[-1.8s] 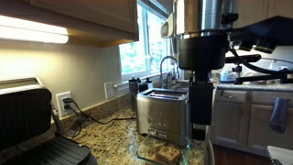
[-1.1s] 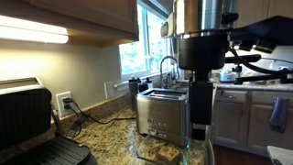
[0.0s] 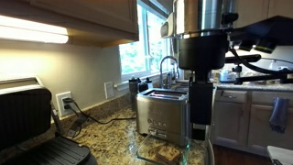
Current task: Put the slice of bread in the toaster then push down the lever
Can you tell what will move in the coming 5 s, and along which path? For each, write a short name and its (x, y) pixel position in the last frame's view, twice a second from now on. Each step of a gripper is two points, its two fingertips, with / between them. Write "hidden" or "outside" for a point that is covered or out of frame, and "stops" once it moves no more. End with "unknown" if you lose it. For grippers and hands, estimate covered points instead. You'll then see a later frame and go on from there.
gripper: (196, 113)/(197, 138) (196, 113)/(197, 137) (194, 113)/(196, 137) (188, 117)/(186, 142) (182, 123)/(178, 150) (178, 127)/(172, 153) (177, 131)/(169, 156) (175, 134)/(167, 159) (172, 138)/(162, 163) (167, 138)/(156, 162) (165, 139)/(154, 162)

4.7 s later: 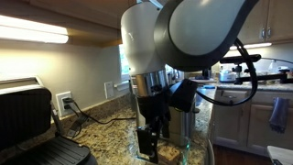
gripper: (166, 138)/(155, 161) (165, 140)/(154, 162) (165, 140)/(155, 162) (167, 142)/(156, 163) (167, 142)/(156, 163) (167, 143)/outside (165, 144)/outside (162, 146)/(154, 162) (159, 151)/(157, 156) (159, 152)/(157, 156) (157, 149)/(155, 152)

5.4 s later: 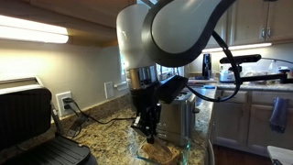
slice of bread: (157, 152) (157, 146) (157, 138) (155, 130) (152, 124) (150, 119) (148, 114) (148, 108) (149, 103) (150, 98) (151, 93)
gripper: (153, 140)/(151, 143) (153, 134)/(151, 136) (154, 125)/(151, 127) (153, 118)/(150, 120) (150, 112)/(148, 114) (149, 108)/(147, 110) (148, 102)/(146, 103) (148, 97)/(146, 98) (150, 93)/(147, 94) (151, 89)/(149, 89) (152, 83)/(150, 83)

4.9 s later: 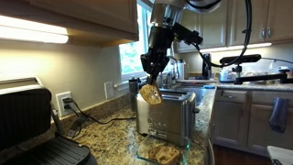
slice of bread: (151, 94) (152, 90) (154, 87) (156, 85) (158, 84) (161, 84) (163, 84) (164, 88) (164, 89) (163, 87) (163, 87)
gripper: (152, 83)/(149, 84) (153, 82)/(151, 82) (155, 78)/(152, 79) (156, 76)/(154, 76) (160, 74)/(158, 74) (163, 74)/(161, 75) (164, 75)/(162, 75) (166, 79)/(163, 79) (165, 80)/(163, 80) (165, 78)/(163, 78) (164, 77)/(162, 77)

